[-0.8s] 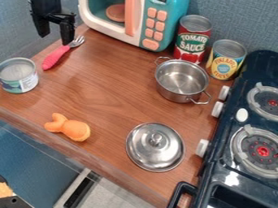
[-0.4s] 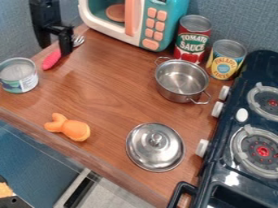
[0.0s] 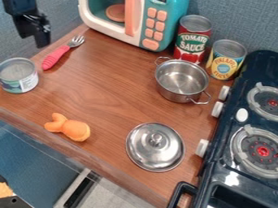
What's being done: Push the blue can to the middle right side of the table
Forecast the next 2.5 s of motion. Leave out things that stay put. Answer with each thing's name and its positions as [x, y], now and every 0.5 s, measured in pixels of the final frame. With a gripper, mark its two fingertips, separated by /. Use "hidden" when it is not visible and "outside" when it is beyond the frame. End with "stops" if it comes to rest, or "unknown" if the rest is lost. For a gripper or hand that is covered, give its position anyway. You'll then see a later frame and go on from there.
blue and green tin can: [18, 76] [18, 76] [18, 76] [18, 76] [29, 76] [50, 78]
black robot gripper: [26, 37]/[43, 46] [14, 47]/[18, 53] outside outside [9, 80]/[7, 84] [26, 83]/[24, 87]

